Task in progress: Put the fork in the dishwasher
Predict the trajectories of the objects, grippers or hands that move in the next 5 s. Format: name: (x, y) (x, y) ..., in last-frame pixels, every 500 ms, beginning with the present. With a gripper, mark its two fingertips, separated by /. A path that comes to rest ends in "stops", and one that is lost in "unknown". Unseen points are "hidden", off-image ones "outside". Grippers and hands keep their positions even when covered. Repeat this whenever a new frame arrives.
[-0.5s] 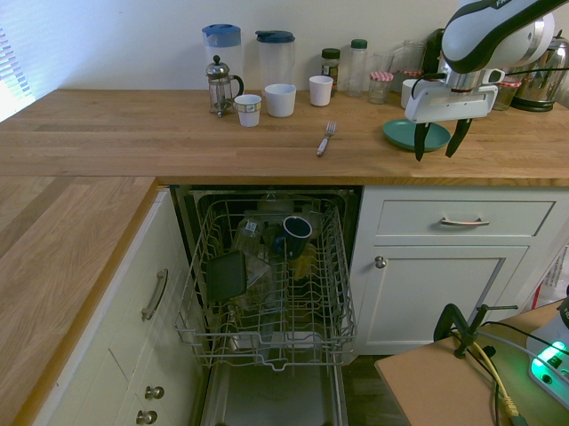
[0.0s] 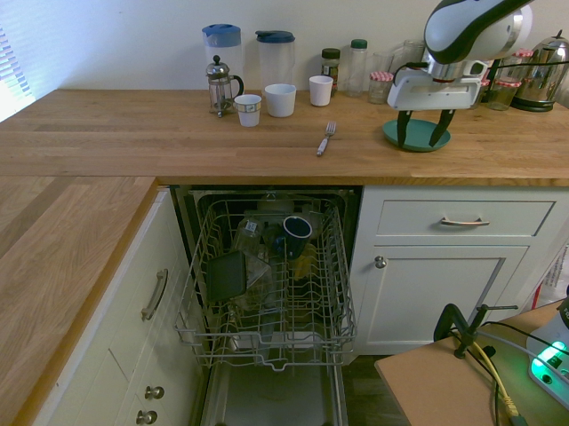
white-handled fork: (326, 139) (326, 139) (326, 139) (326, 139) (326, 139) (326, 139) (327, 139) (328, 137) (329, 136) (323, 143) (317, 151)
robot gripper: (400, 146)/(431, 146) (371, 140)/(402, 142) (342, 134)/(372, 138) (319, 130)/(348, 136) (317, 136)/(346, 140) (317, 139)/(343, 141) (319, 139)/(339, 141) (322, 138)/(336, 140) (326, 138)/(332, 139) (320, 144)/(326, 145) (313, 152)/(319, 153)

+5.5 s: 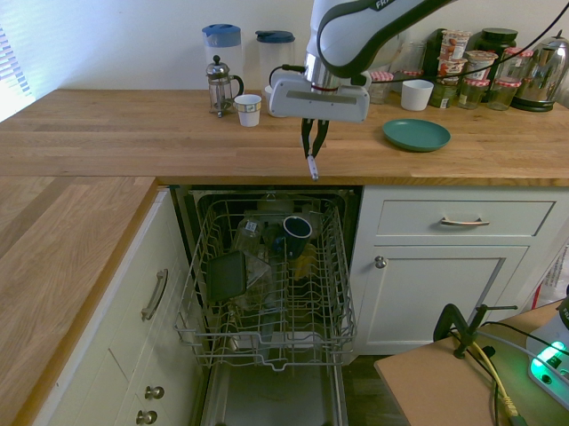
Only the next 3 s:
white-handled fork: (311, 157) (304, 225) (311, 270) (311, 282) (311, 287) (297, 310) (294, 308)
robot gripper: (307, 158)/(313, 159) (299, 223)/(307, 223) (307, 267)/(315, 267) (307, 280)/(315, 280) (308, 284)/(315, 284) (303, 282)/(319, 282) (307, 265)/(336, 265)

